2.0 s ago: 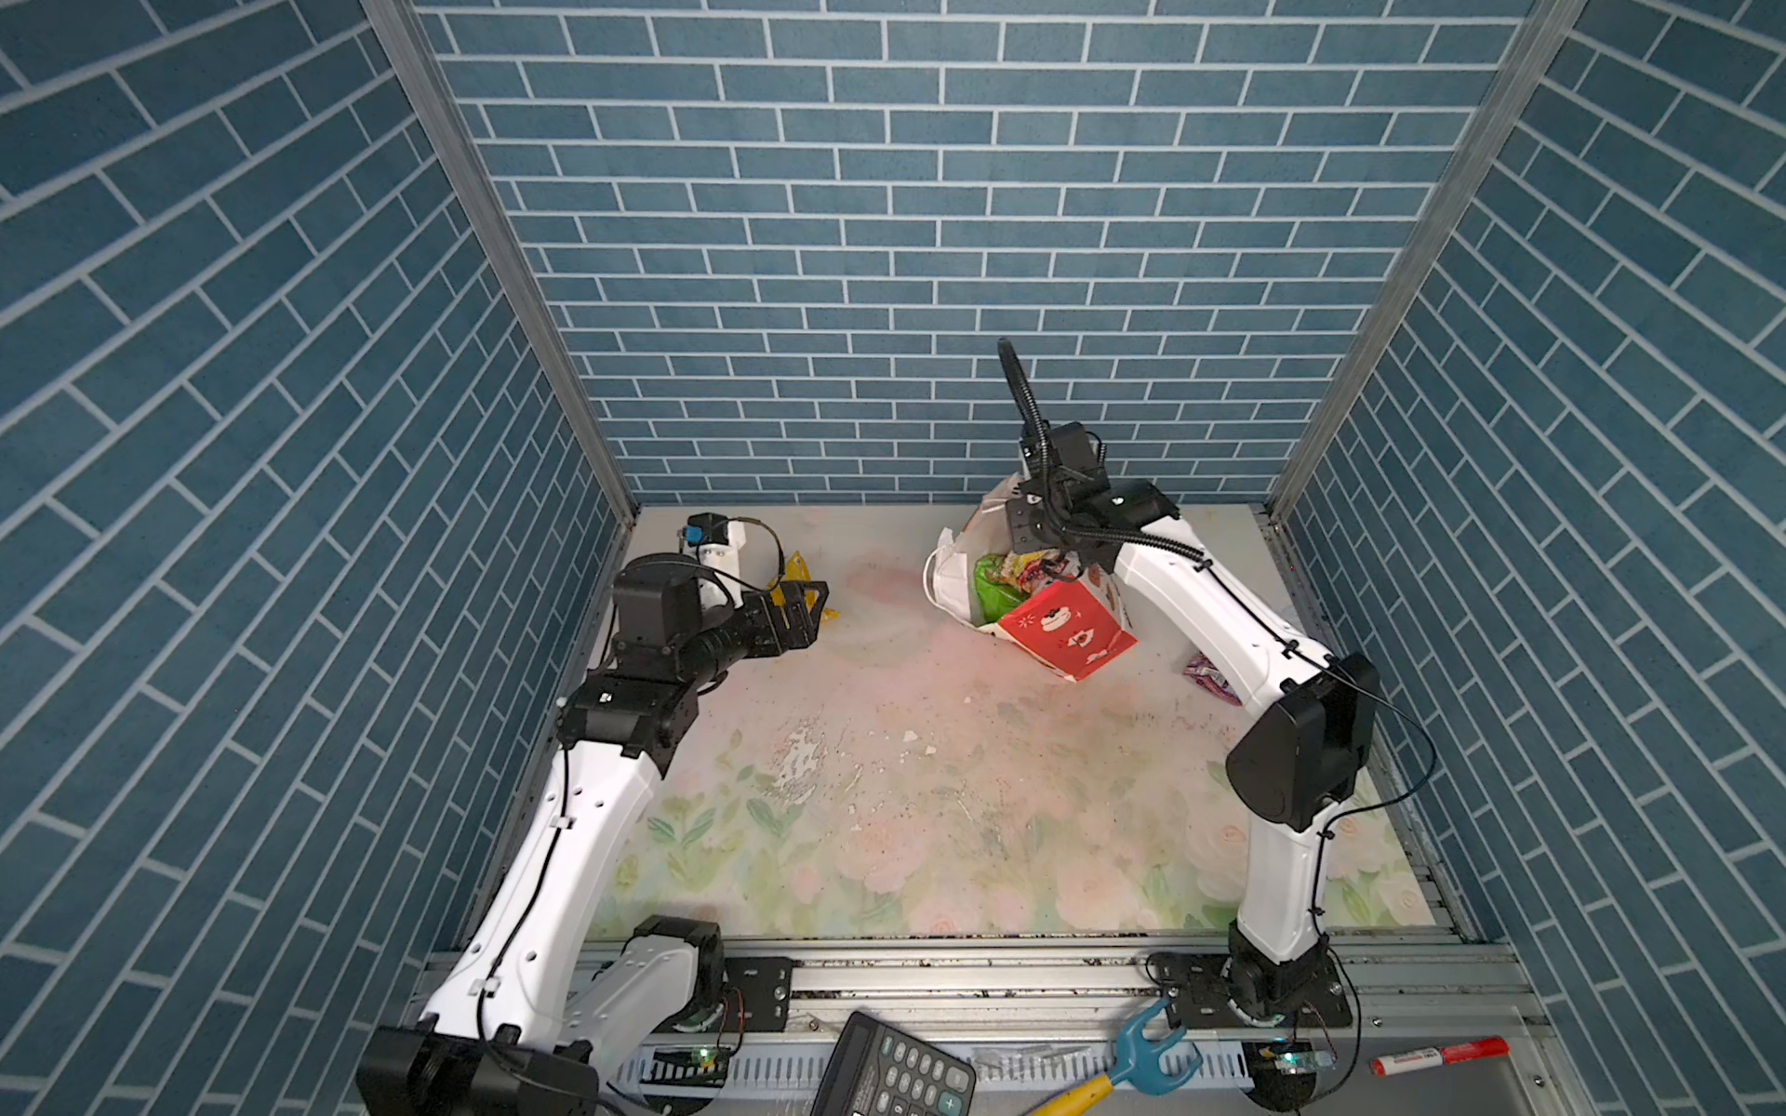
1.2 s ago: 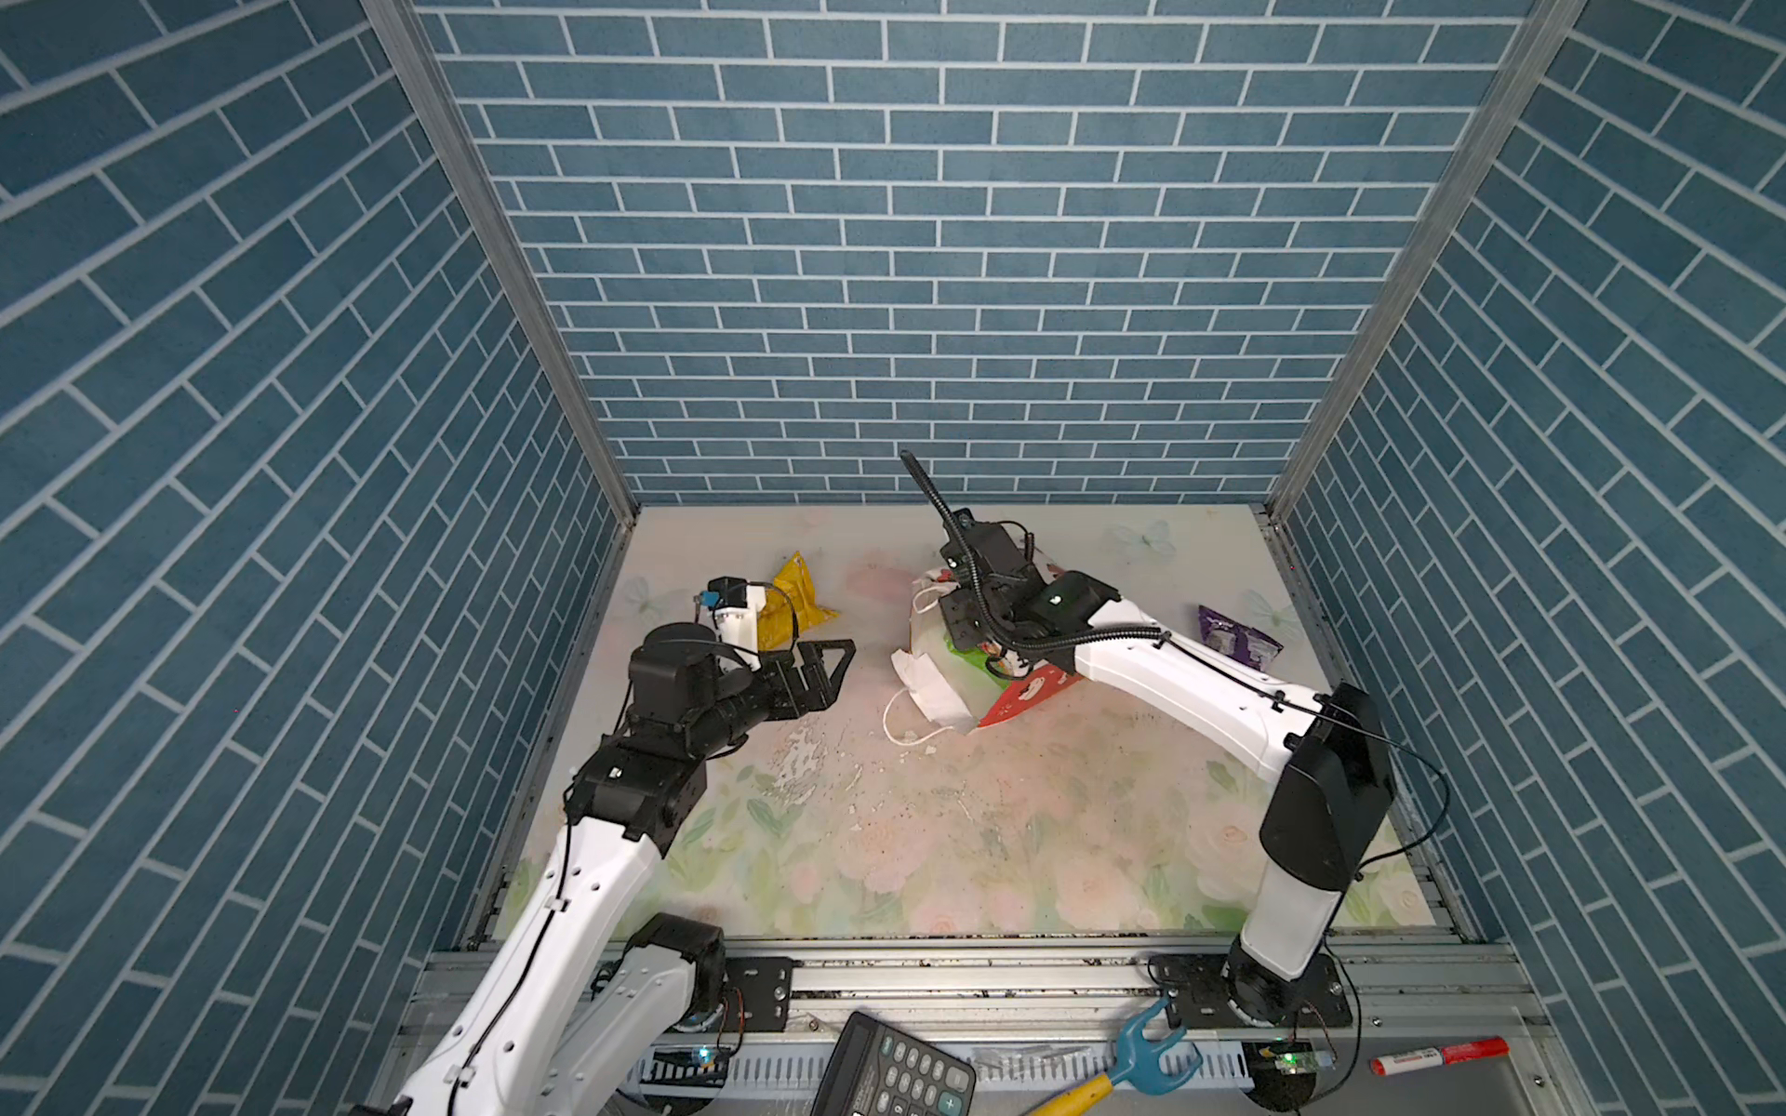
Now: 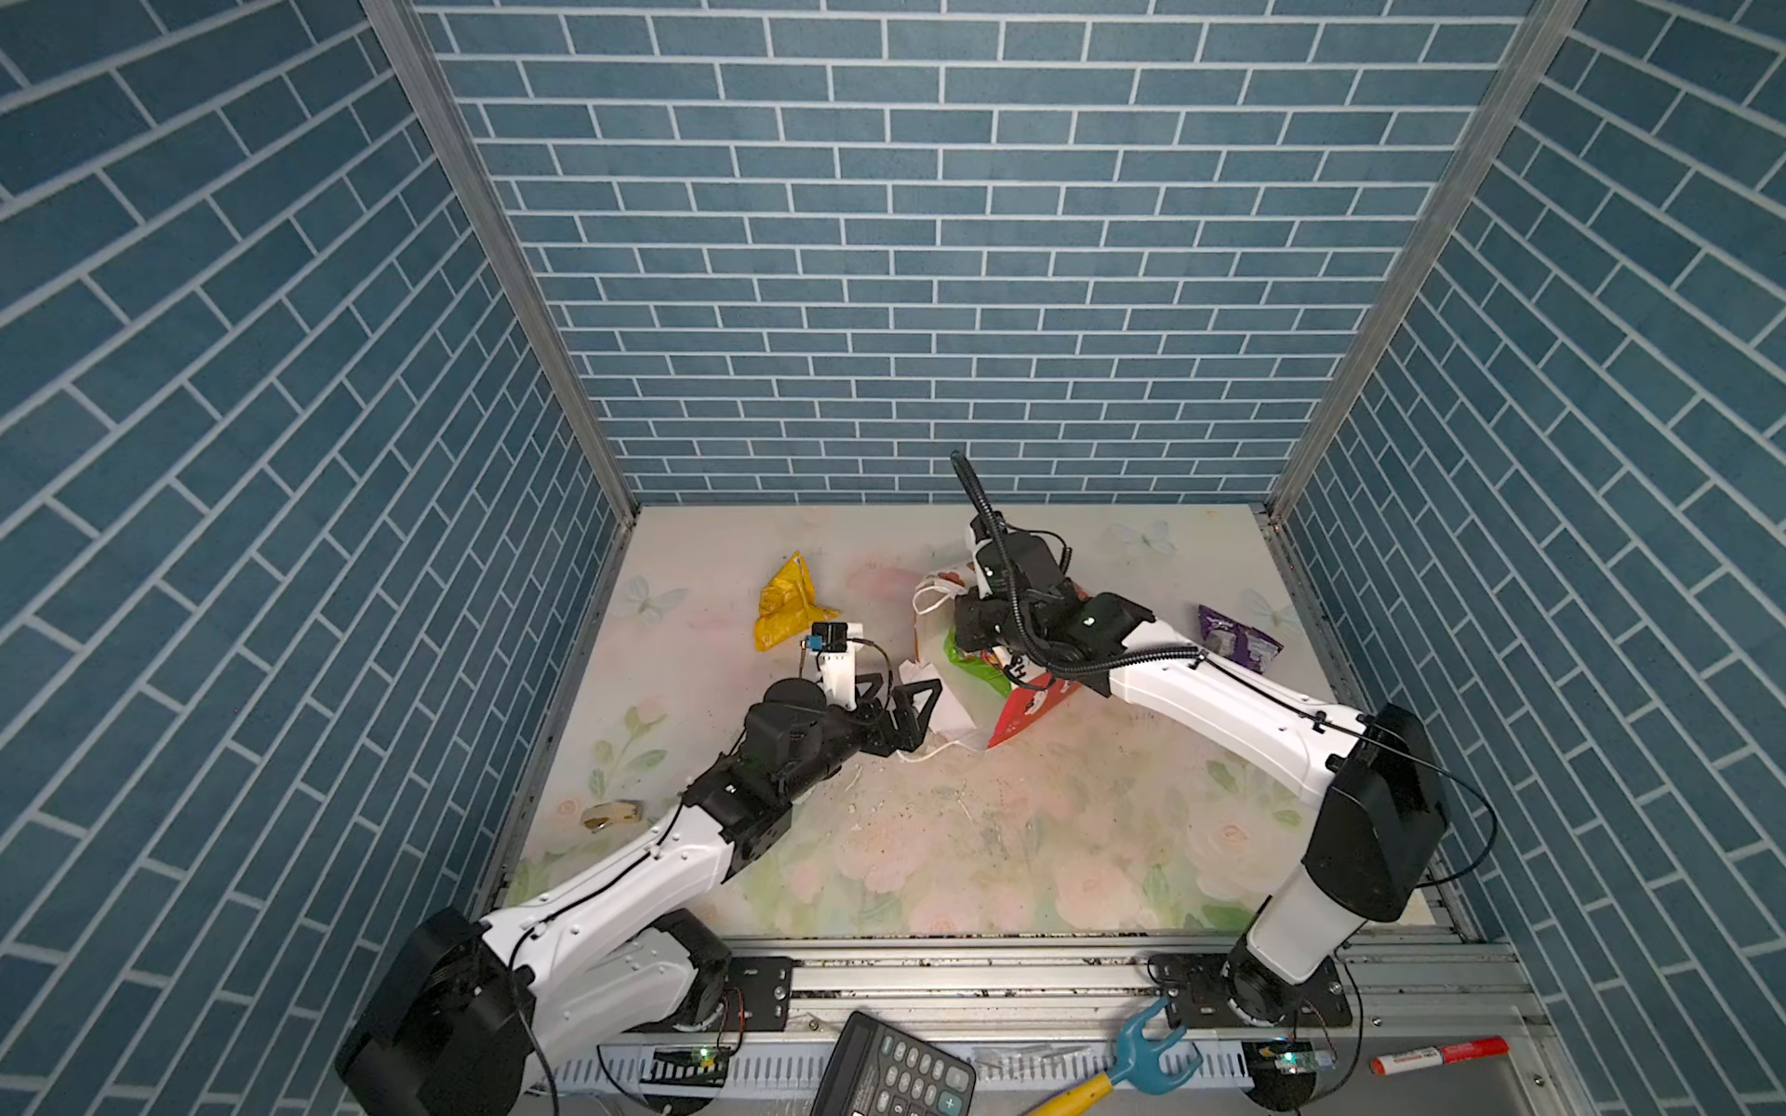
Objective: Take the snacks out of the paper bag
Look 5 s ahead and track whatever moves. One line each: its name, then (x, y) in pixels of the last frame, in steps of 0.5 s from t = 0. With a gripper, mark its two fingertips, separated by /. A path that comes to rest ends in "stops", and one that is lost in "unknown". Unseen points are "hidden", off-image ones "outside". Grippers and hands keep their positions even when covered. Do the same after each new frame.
robot's left gripper: (885, 679)/(941, 687) (909, 675)/(954, 684) (934, 673)/(976, 681) (955, 655)/(997, 662) (963, 643)/(1010, 653) (963, 642)/(1017, 652) (969, 638)/(1019, 642) (993, 646)/(1005, 646) (991, 647)/(992, 647) (984, 642)/(985, 642) (977, 652)/(978, 652)

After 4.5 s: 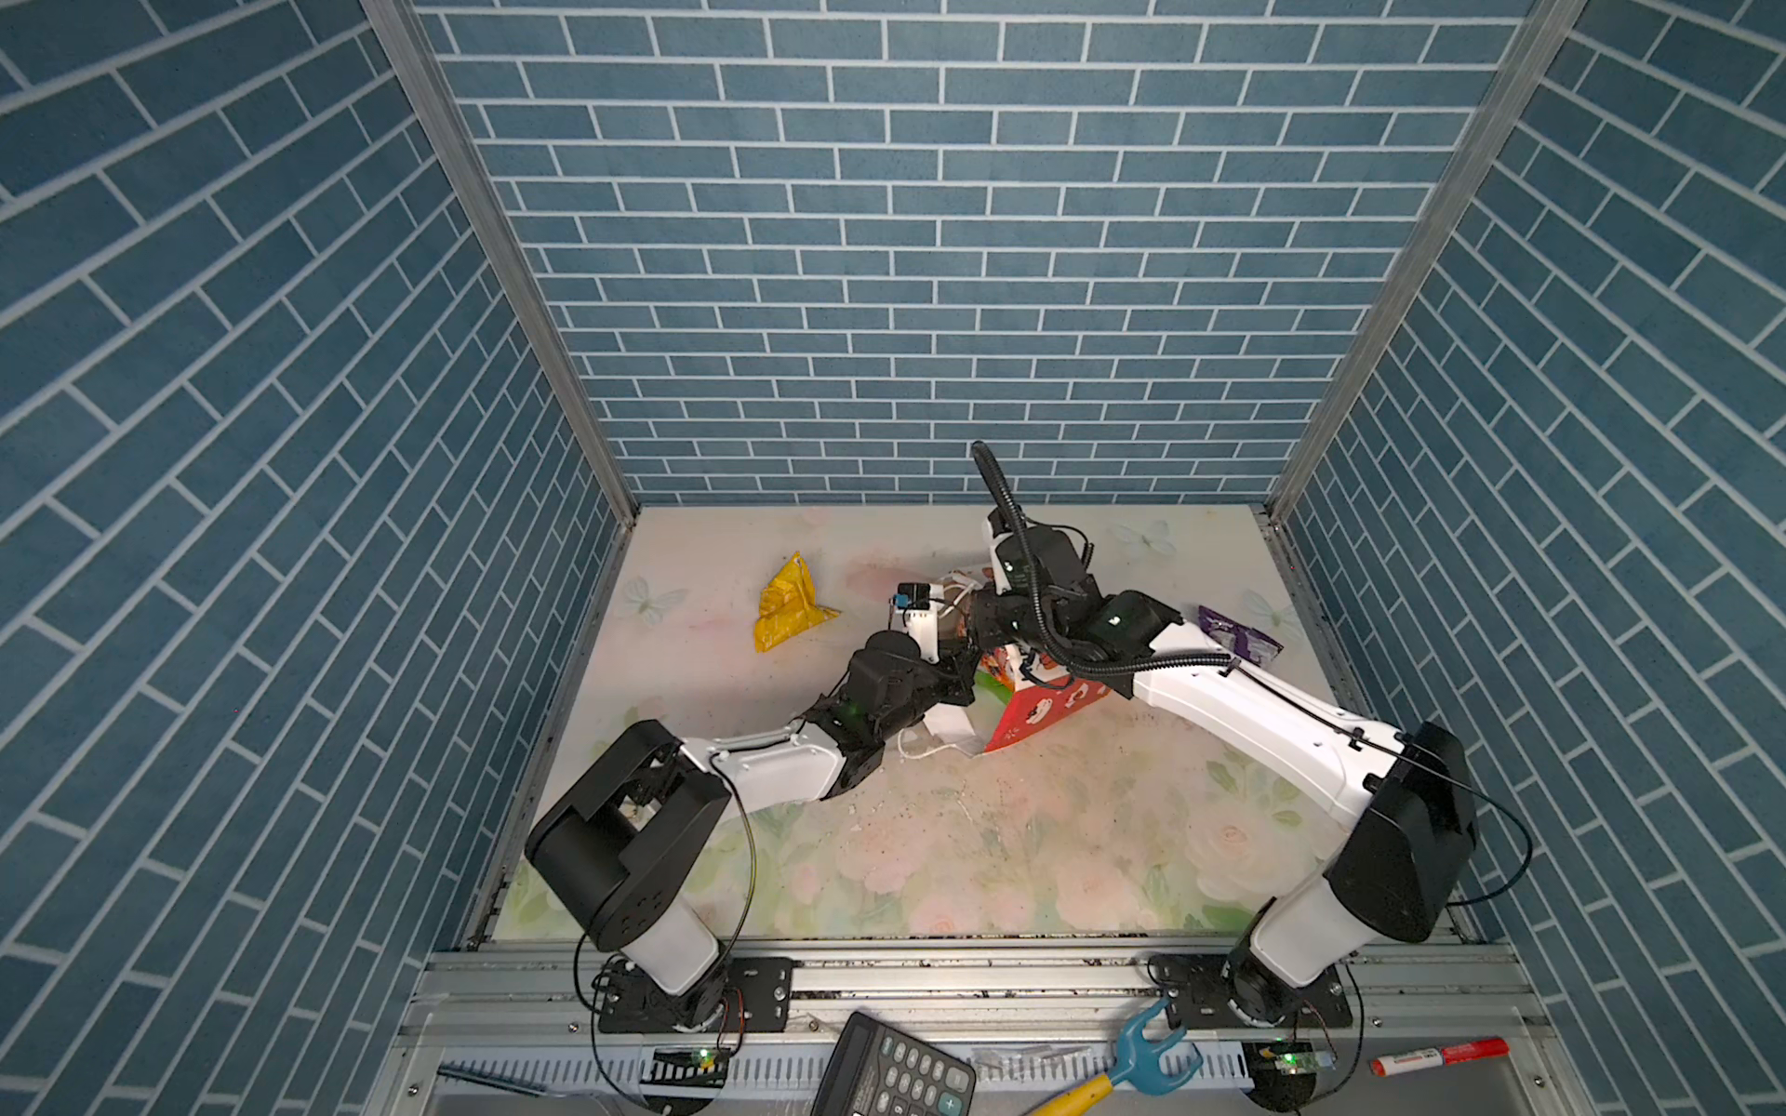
orange Fox's candy packet: (1013, 661) (1004, 665) (994, 668) (982, 672) (967, 675) (944, 673) (878, 650) (804, 647) (767, 656) (748, 681) (742, 681)
robot's left gripper: (984, 642)/(984, 642) (976, 654)/(977, 654) (963, 662)/(963, 662) (956, 662)/(957, 662) (939, 667)/(940, 667) (924, 672)/(925, 672) (867, 662)/(868, 662) (778, 639)/(779, 639) (732, 655)/(733, 654) (718, 649)/(777, 621) (769, 616)/(817, 592)

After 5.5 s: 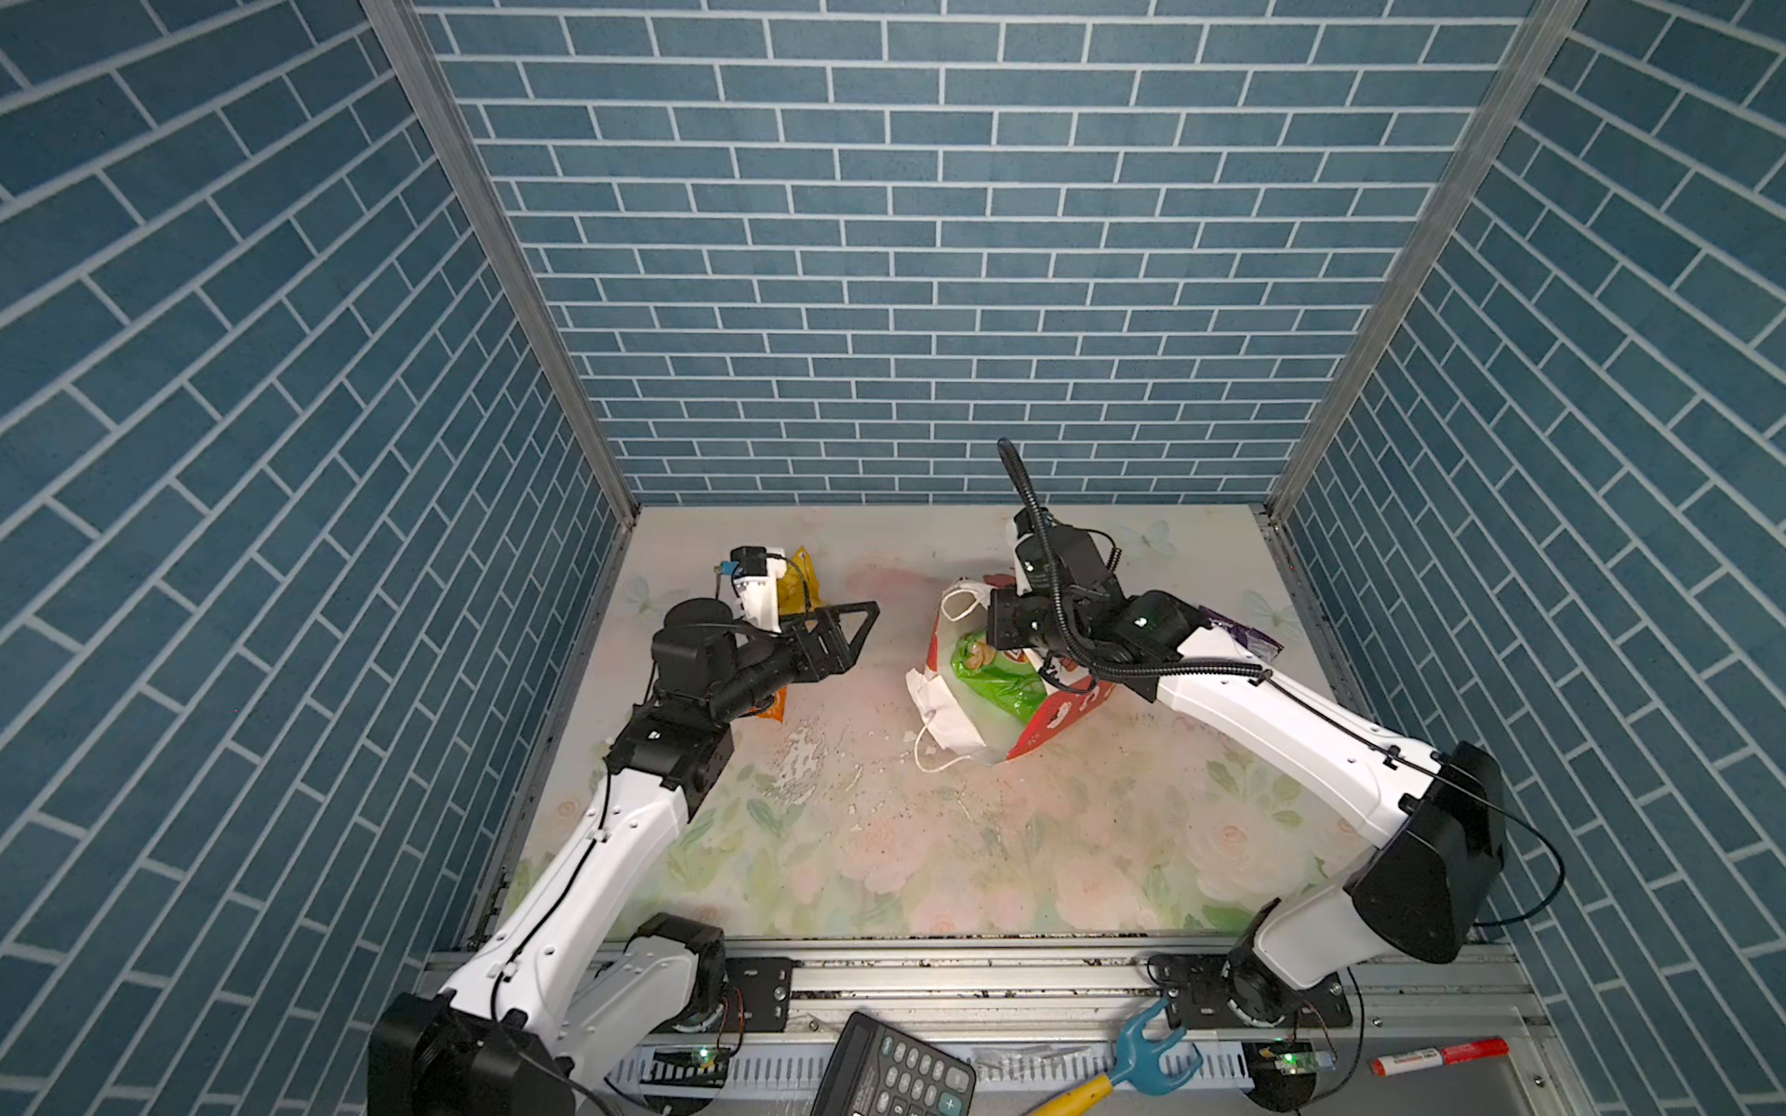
robot's left gripper: (831, 615)/(876, 609) (867, 632)/(918, 636) (915, 644)/(958, 651) (938, 653)/(974, 655) (984, 681)/(1018, 683) (1001, 677)/(1038, 680) (1004, 684)/(1045, 689) (992, 681)/(1038, 693) (999, 699)/(1043, 713) (1010, 707)/(1053, 720) (1012, 710)/(1058, 723)

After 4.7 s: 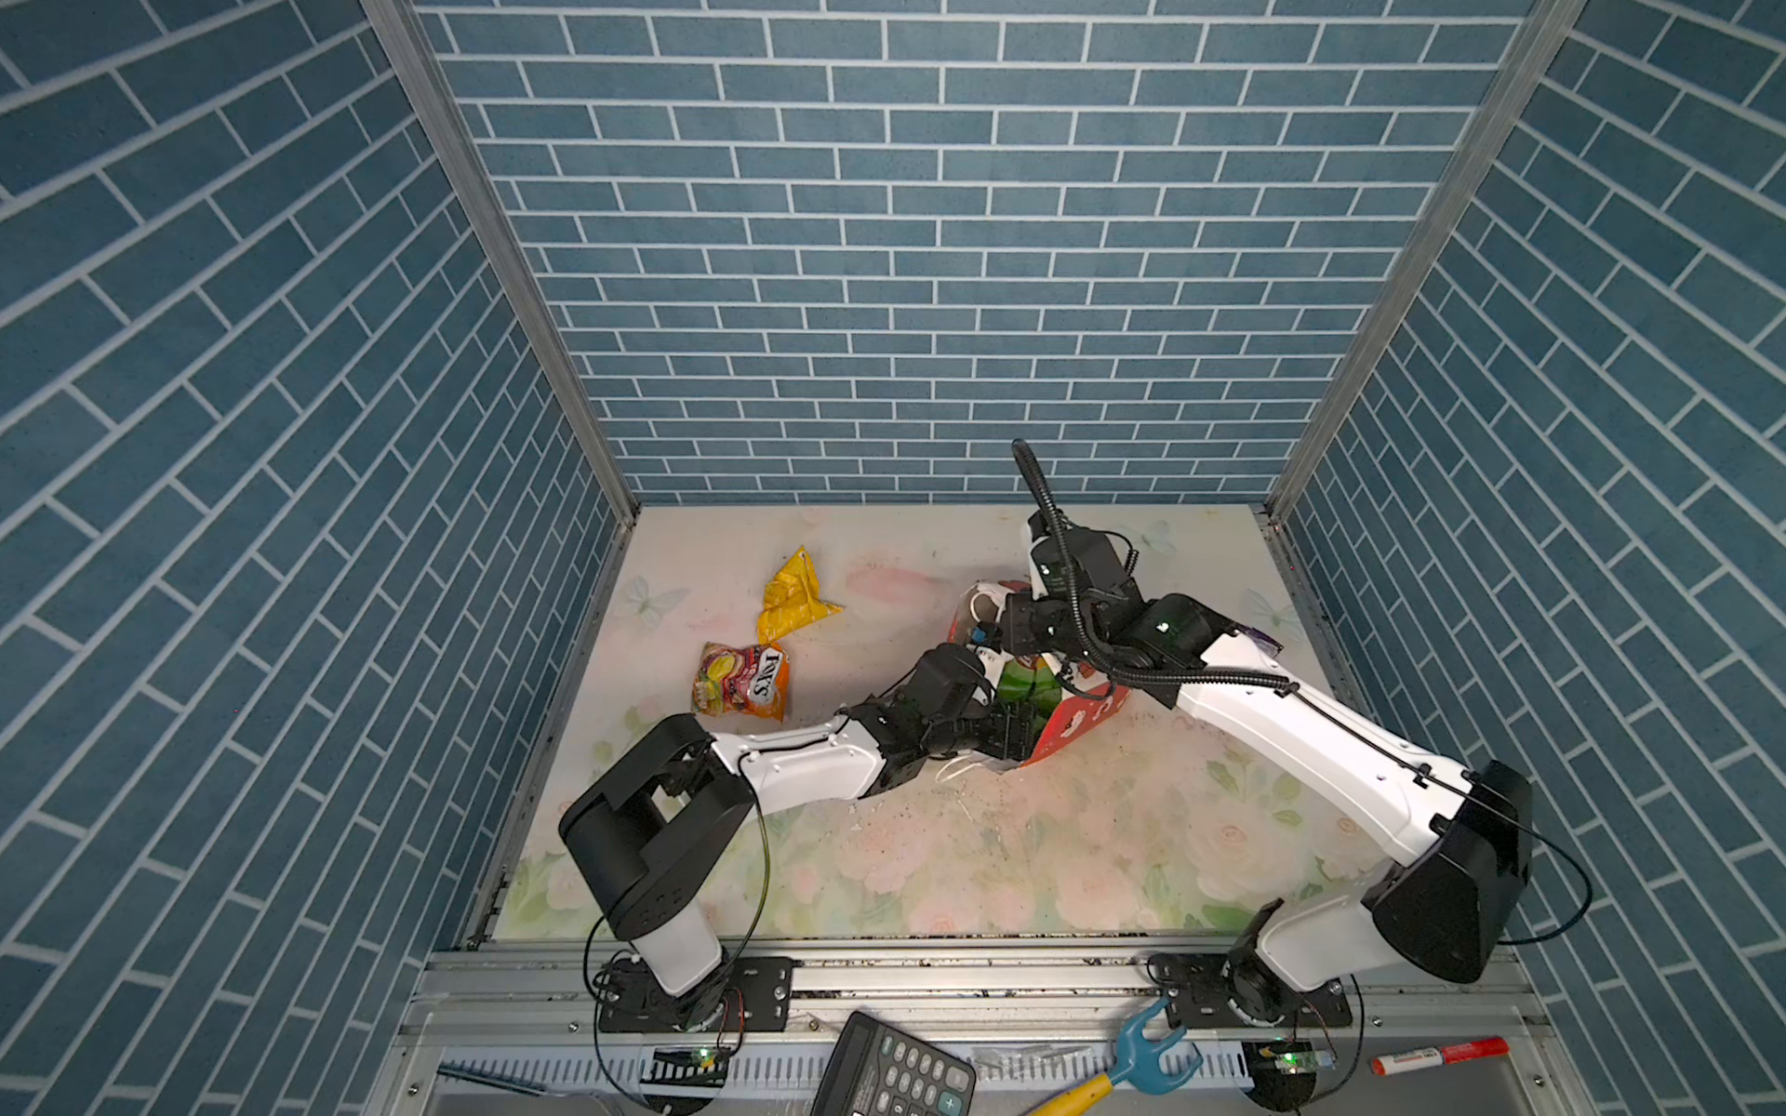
robot's left gripper: (1012, 710)/(1055, 723) (1014, 712)/(1060, 725) (1017, 715)/(1044, 721) (1024, 714)/(1025, 714) (1018, 707)/(1019, 707) (990, 698)/(1034, 705) (999, 701)/(1050, 699) (1023, 708)/(1037, 705) (1022, 698)/(1022, 698) (1005, 694)/(1006, 694) (984, 693)/(985, 693)

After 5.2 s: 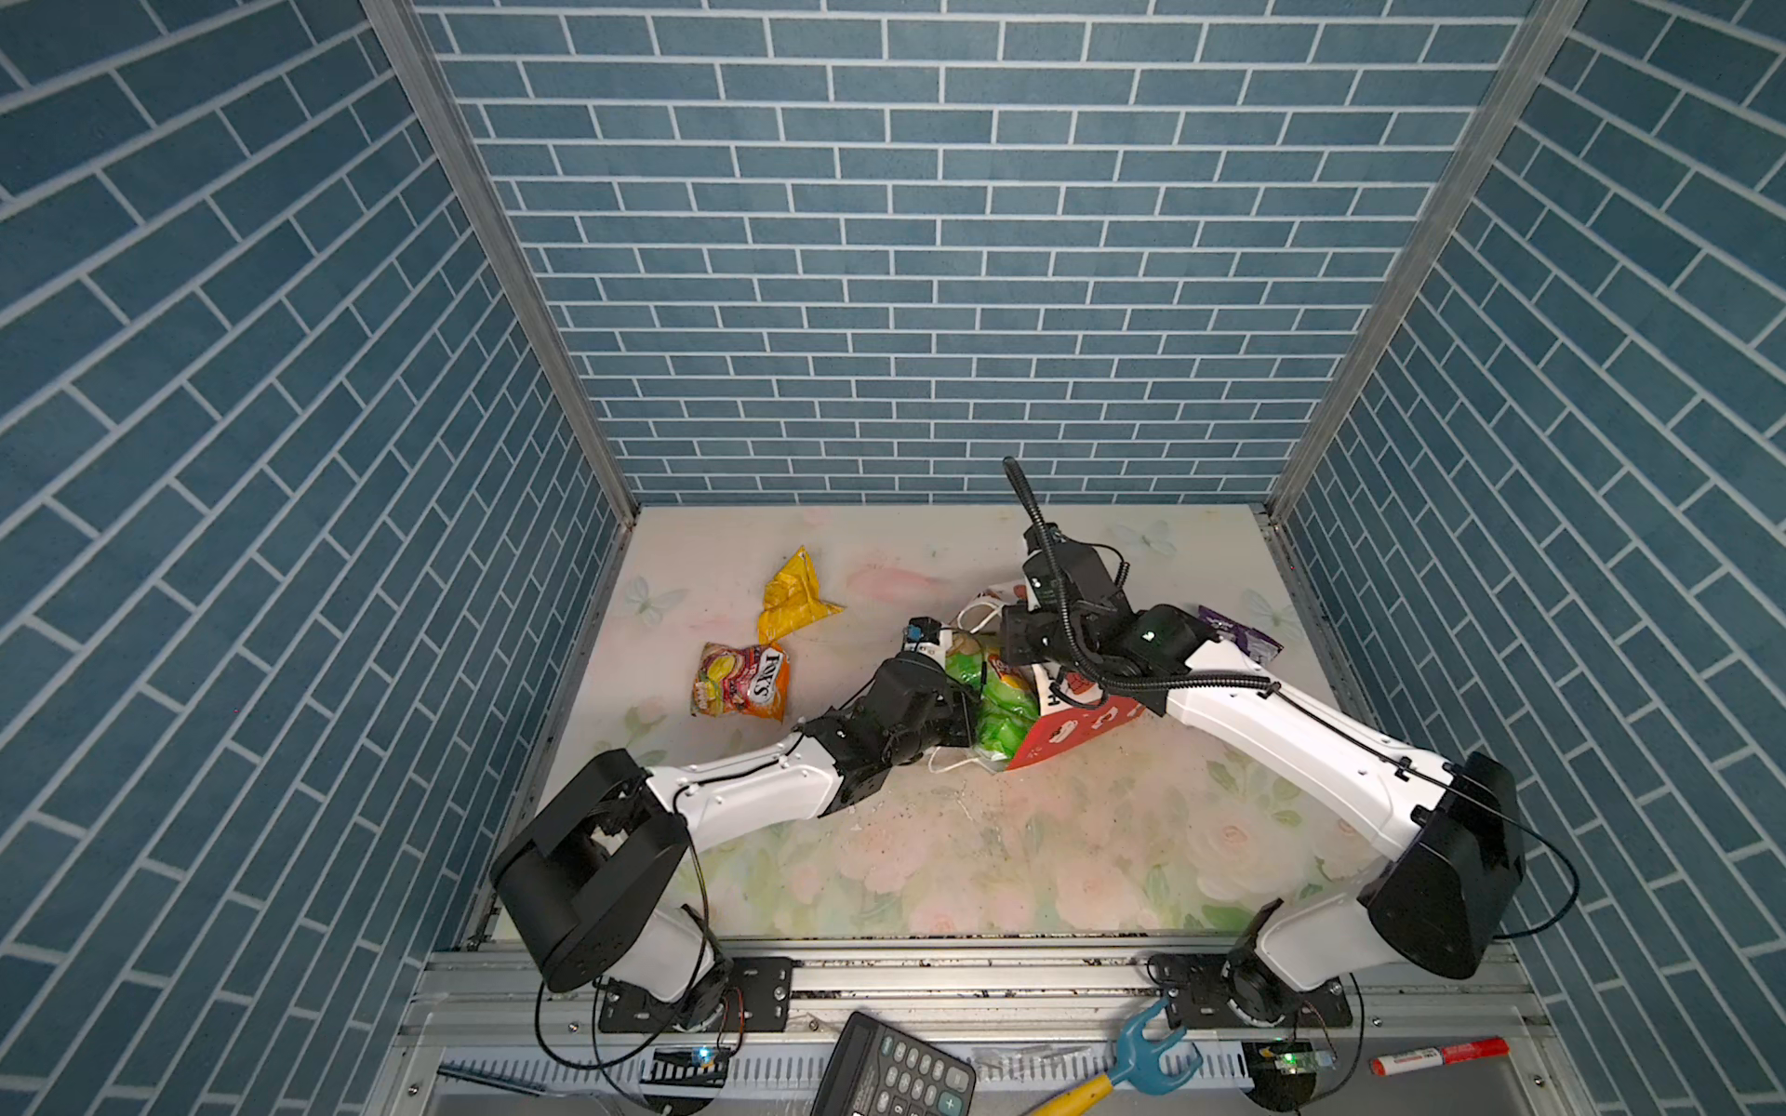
green Lay's chips bag: (991, 700) (987, 702) (985, 705) (982, 708) (972, 709) (963, 711) (955, 711) (946, 710) stops
robot's left gripper: (976, 697)/(979, 697) (948, 702)/(986, 703) (968, 701)/(983, 700) (976, 702)/(976, 702) (956, 703)/(957, 703) (950, 706)/(951, 706) (938, 704)/(939, 704) (926, 701)/(927, 701) stops

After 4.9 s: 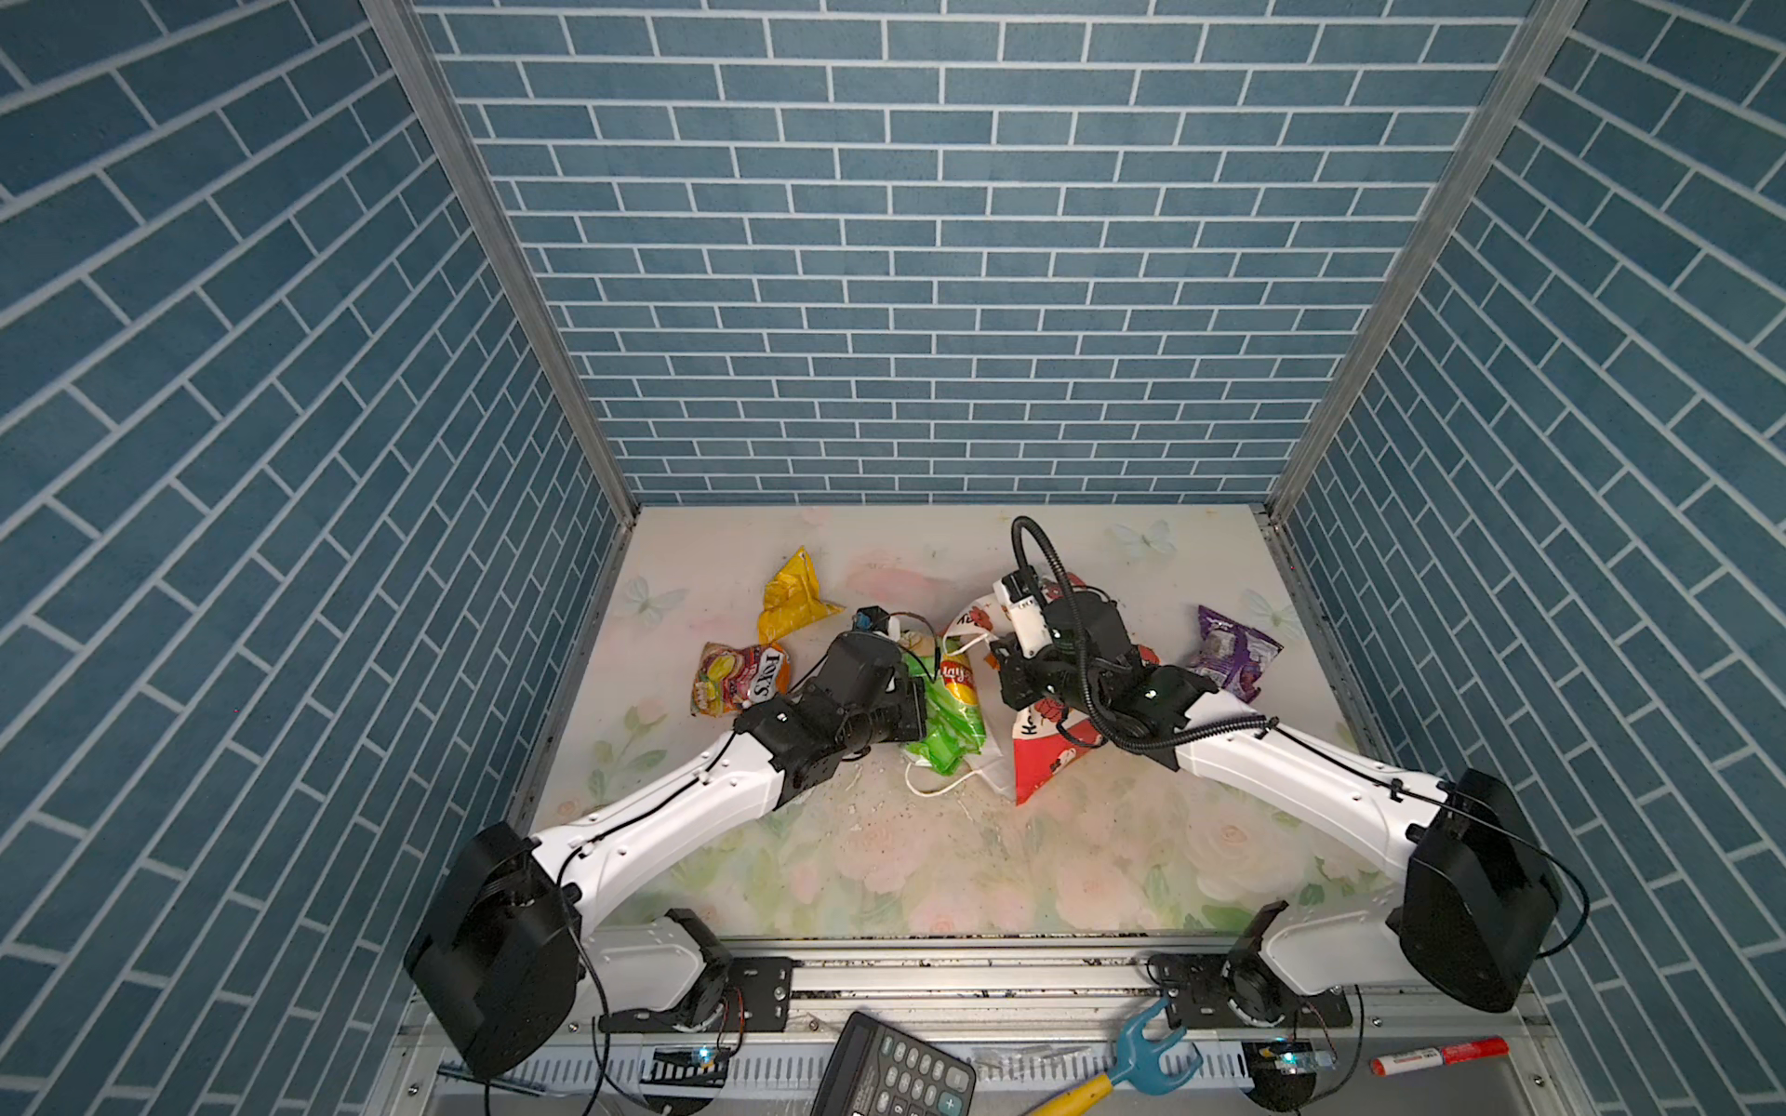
green Lay's chips bag: (941, 706) (933, 701) (909, 692) (881, 683) (844, 671) (808, 658) (798, 658) (785, 656) (772, 654) (756, 646) (742, 636)
robot's left gripper: (921, 697)/(922, 697) (911, 693)/(912, 692) (894, 691)/(895, 691) (863, 680)/(864, 680) (838, 676)/(839, 676) (795, 663)/(796, 663) (786, 660)/(787, 659) (775, 646)/(776, 646) (762, 646)/(763, 646) (739, 634)/(740, 633) (724, 612)/(725, 611)
robot's right gripper: (992, 647)/(993, 646) (997, 644)/(998, 644) (998, 643)/(999, 642) (1001, 641)/(1002, 640) (1003, 644)/(1004, 644) (1011, 633)/(1012, 632) (1012, 612)/(1013, 611) (1025, 583)/(1026, 583) (1049, 579)/(1051, 578) (1055, 587)/(1056, 587) (1058, 592)/(1059, 591)

